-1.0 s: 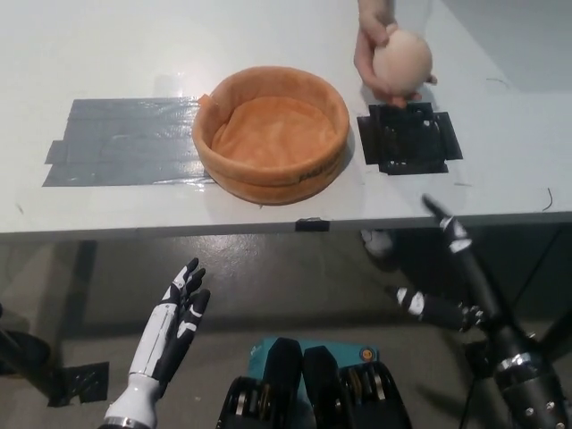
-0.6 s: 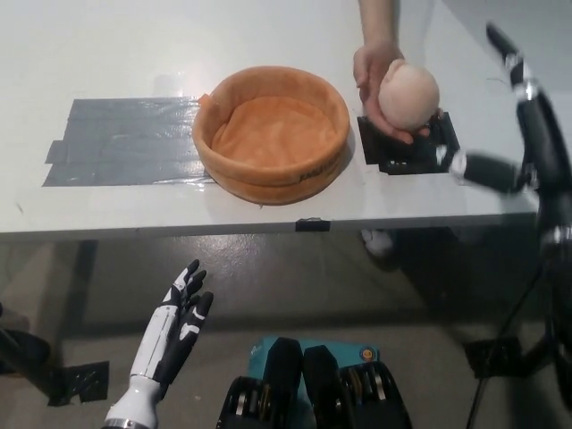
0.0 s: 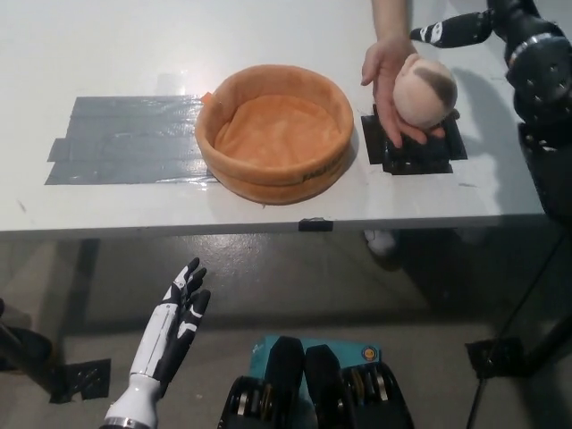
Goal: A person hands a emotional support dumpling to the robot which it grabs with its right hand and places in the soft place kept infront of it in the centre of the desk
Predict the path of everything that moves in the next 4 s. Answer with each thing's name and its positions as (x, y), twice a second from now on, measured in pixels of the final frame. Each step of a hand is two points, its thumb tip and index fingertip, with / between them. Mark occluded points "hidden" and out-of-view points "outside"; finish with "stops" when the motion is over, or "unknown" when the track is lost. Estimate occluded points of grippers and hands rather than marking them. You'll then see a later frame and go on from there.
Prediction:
pale pink plush dumpling: (425, 92) (423, 88) (420, 111) (408, 65) (329, 35) (273, 64) (266, 115) (264, 132) (264, 132)
left robot hand: (206, 291)/(197, 259) (208, 286)/(198, 253) (210, 286)/(198, 252) (207, 285)/(198, 252) (208, 285)/(196, 250) (210, 283)/(198, 247) (212, 281)/(200, 245) stops
right robot hand: (411, 35)/(456, 0) (382, 103)/(408, 20) (391, 143)/(408, 73) (379, 80)/(410, 22) (299, 46)/(321, 3) (245, 82)/(260, 27) (228, 91)/(255, 17) (249, 52)/(302, 0) (342, 125)/(397, 55)
human hand: (364, 84)/(398, 146) (362, 82)/(405, 150) (358, 95)/(383, 164) (358, 64)/(385, 125) outside outside outside outside outside

